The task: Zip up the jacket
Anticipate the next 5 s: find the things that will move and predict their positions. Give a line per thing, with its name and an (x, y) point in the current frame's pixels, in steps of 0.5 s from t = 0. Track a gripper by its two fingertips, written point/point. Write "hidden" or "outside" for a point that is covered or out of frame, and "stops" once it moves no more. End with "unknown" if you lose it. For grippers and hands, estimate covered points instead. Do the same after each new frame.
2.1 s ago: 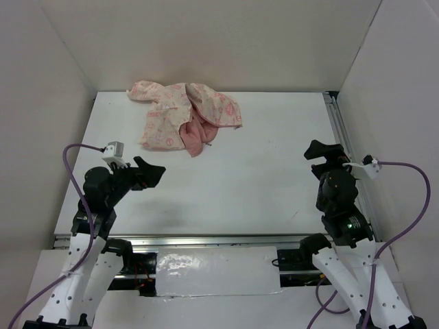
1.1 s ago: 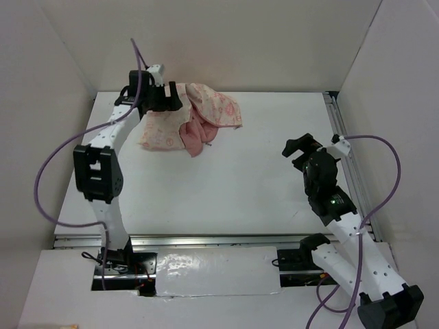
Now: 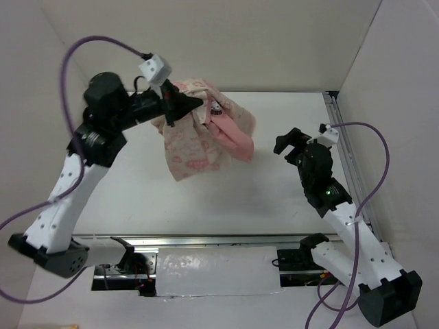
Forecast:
pink and cream patterned jacket: (204, 129) (213, 170) (213, 188) (213, 188) (213, 187) (212, 182) (215, 168) (217, 159) (210, 162) (210, 166) (211, 170)
robot's left gripper: (202, 98)/(202, 98) (196, 114)/(211, 125) (165, 163)/(185, 162) (157, 188)/(177, 182) (171, 182)/(171, 182) (165, 151)/(165, 151) (155, 104)/(155, 104) (149, 84)/(149, 84) (146, 90)/(149, 90) (150, 119)/(168, 114) (163, 176)/(181, 170)
robot's right gripper: (279, 137)/(299, 147) (281, 138)/(301, 149) (256, 146)/(278, 150) (241, 158)/(263, 156) (222, 165)/(240, 154) (222, 139)/(222, 139) (259, 111)/(259, 111) (285, 82)/(285, 82) (222, 101)/(230, 99) (245, 128)/(268, 129) (255, 161)/(276, 167)

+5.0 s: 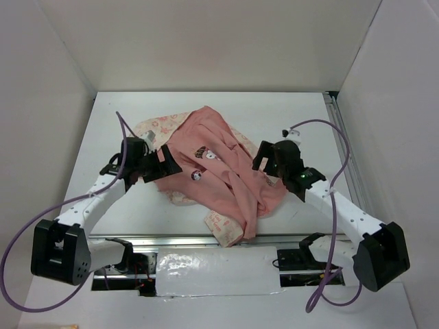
pink and cream patterned jacket: (211, 170) (211, 170) (220, 165) (227, 161) (227, 162) (229, 162) (229, 160) (218, 152) (209, 146) stops
robot's left gripper: (163, 175)/(181, 169) (161, 184)/(179, 176) (173, 175)/(174, 175) (168, 161)/(168, 161) (156, 177)/(174, 167) (159, 176)/(171, 168) (163, 160)/(163, 160) (152, 115)/(152, 115) (160, 96)/(177, 93) (168, 118)/(185, 114) (204, 155)/(220, 153)
robot's right gripper: (255, 161)/(276, 166) (268, 166)/(287, 177) (280, 170)/(281, 171) (310, 119)/(310, 120) (283, 134)/(303, 145) (241, 215)/(265, 211) (251, 230)/(258, 227) (240, 198)/(240, 198) (256, 180)/(260, 181) (258, 150)/(278, 157) (257, 145)/(276, 151)

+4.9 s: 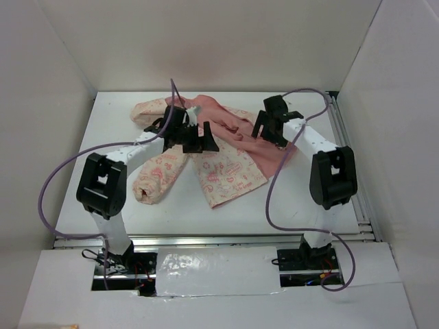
pink and cream patterned jacket: (209, 147) (204, 147) (193, 149) stops
robot's left gripper: (202, 151)/(218, 149) (204, 160)/(219, 156) (179, 146)/(194, 139) (181, 166)/(199, 163) (182, 179)/(200, 176) (182, 183)/(200, 180) (182, 182)/(200, 180) (182, 182)/(200, 179) (182, 182)/(200, 179) (181, 182)/(199, 180) (183, 183)/(201, 182)
robot's right gripper: (257, 138)/(276, 145) (254, 157)/(272, 163) (216, 202)/(235, 200) (236, 174)/(256, 174) (242, 182)/(261, 181) (244, 190)/(264, 182) (254, 184)/(263, 179) (241, 152)/(241, 152) (234, 185)/(236, 184) (258, 193)/(258, 193) (251, 187)/(251, 187)

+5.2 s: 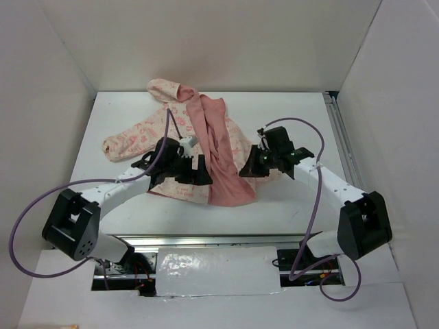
robot's left gripper: (196, 179)/(212, 181) (224, 177)/(239, 186) (221, 171)/(237, 178) (216, 176)/(231, 181) (212, 183)/(228, 188) (206, 187)/(223, 191) (197, 196)/(214, 199) (195, 195)/(212, 199) (193, 195)/(211, 199) (187, 200)/(206, 202) (186, 203)/(206, 205)
robot's right gripper: (240, 175)/(240, 175) (234, 171)/(234, 171) (236, 170)/(236, 170) (250, 196)/(250, 196) (256, 205)/(261, 208) (246, 189)/(268, 189) (246, 195)/(262, 193) (247, 200)/(256, 199) (250, 199)/(252, 199) (249, 189)/(251, 190) (245, 190)/(247, 191)

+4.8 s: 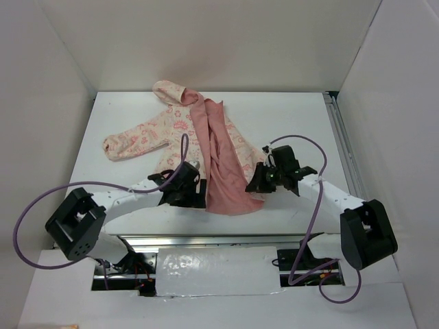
robot's left gripper: (185, 204)/(205, 206) (191, 196)/(209, 200) (193, 195)/(211, 199) (196, 195)/(203, 197) (206, 197)/(208, 198) (207, 197)/(213, 199) (201, 201)/(217, 208) (208, 199)/(225, 206) (206, 205)/(223, 212) (204, 206)/(210, 208) (206, 195)/(206, 195)
robot's right gripper: (247, 190)/(248, 191) (244, 190)/(246, 191) (245, 191)/(247, 191) (246, 192)/(247, 192) (245, 191)/(247, 191) (240, 198)/(241, 198) (242, 201)/(243, 201) (242, 200)/(244, 201) (243, 200)/(244, 200) (247, 196)/(248, 197) (251, 194)/(253, 195)

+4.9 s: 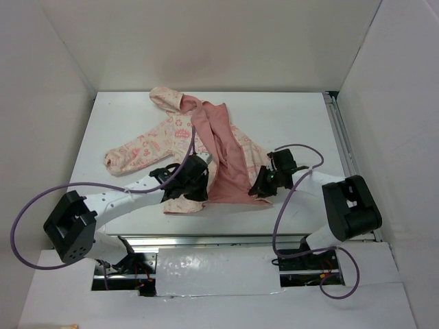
pink and cream patterned jacket: (195, 156) (197, 157) (199, 160) (199, 164) (199, 165) stops
robot's left gripper: (206, 197)/(206, 197) (216, 188)/(216, 188) (218, 192)/(218, 192) (218, 194)/(218, 194) (218, 201)/(218, 201) (220, 206)/(220, 206) (222, 207)/(222, 207) (222, 207)/(222, 207) (222, 208)/(222, 208) (228, 199)/(228, 199) (222, 196)/(222, 196)
robot's right gripper: (251, 193)/(252, 194) (236, 189)/(237, 189) (232, 193)/(234, 193) (227, 196)/(228, 195) (233, 208)/(235, 208) (237, 210)/(240, 210) (237, 208)/(241, 208) (237, 210)/(241, 210) (238, 211)/(238, 211) (227, 194)/(227, 194) (233, 192)/(233, 192)

